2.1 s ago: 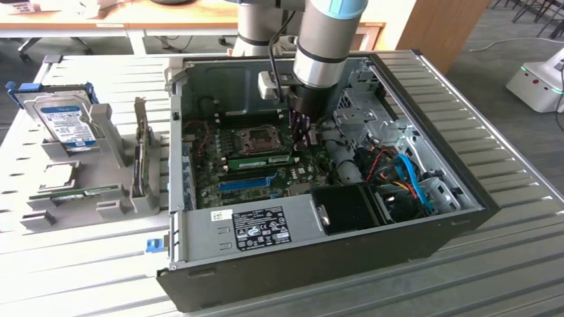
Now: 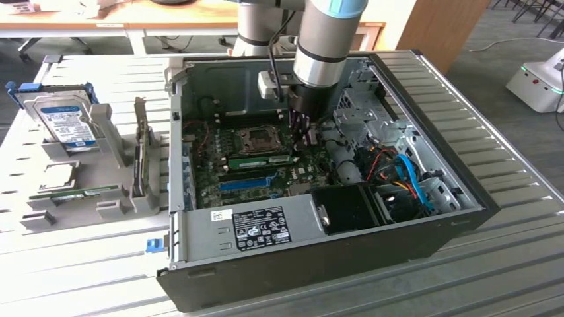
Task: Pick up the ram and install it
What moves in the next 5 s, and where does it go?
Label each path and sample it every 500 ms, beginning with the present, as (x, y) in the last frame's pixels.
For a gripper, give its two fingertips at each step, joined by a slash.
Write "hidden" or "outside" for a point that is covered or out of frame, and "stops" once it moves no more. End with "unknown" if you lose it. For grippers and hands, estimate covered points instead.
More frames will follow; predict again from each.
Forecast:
robot gripper: (293, 152)/(296, 153) (293, 149)/(297, 150) (294, 146)/(297, 147) (294, 143)/(298, 144) (294, 142)/(298, 143) (293, 142)/(296, 143) (284, 142)/(288, 143) (277, 143)/(281, 144) (271, 144)/(274, 144) (262, 144)/(265, 145) (255, 145)/(258, 146)

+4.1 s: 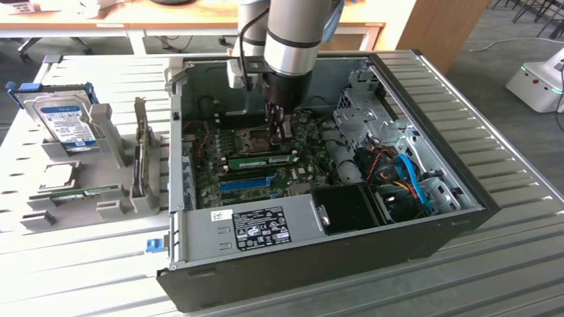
robot gripper: (269, 144)/(272, 144) (260, 144)/(263, 145) (254, 145)/(257, 146) (249, 145)/(253, 146) (249, 146)/(252, 146) (248, 146)/(251, 147) (247, 147)/(251, 148) (247, 148)/(250, 149) (247, 149)/(251, 150) stops

